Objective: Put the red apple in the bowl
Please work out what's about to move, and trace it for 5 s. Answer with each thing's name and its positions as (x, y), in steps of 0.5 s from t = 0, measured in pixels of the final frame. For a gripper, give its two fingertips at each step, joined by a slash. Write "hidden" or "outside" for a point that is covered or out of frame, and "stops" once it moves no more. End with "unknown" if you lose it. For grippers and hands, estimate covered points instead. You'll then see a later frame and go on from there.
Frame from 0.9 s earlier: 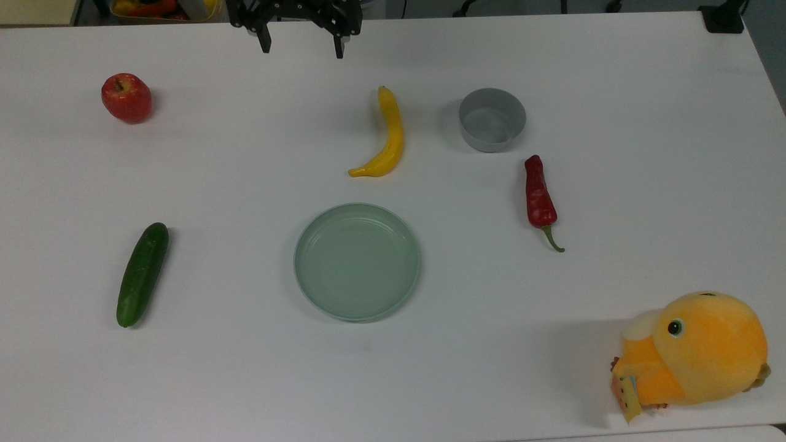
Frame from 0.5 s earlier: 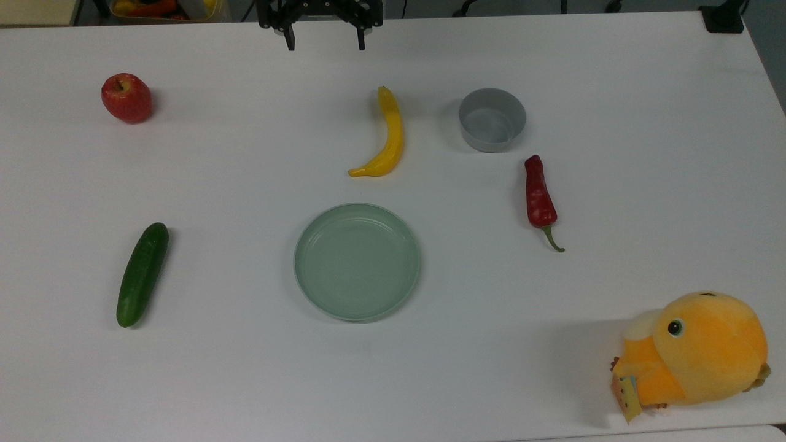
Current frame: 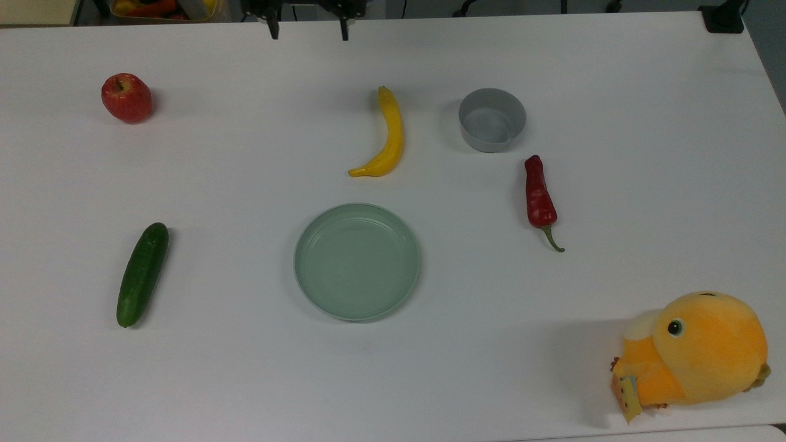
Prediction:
red apple: (126, 98) (126, 98) (126, 98) (126, 98) (120, 96) (125, 103) (186, 122) (317, 123) (426, 106) (483, 91) (500, 101)
gripper: (277, 35)/(341, 36) (172, 43)/(230, 57) (92, 34)/(145, 51) (88, 73)/(137, 91) (99, 83)/(145, 98) (100, 88)/(142, 101) (168, 113)/(212, 126) (295, 115)/(340, 124) (404, 101)/(448, 104) (467, 85)/(508, 82) (480, 93)/(528, 90)

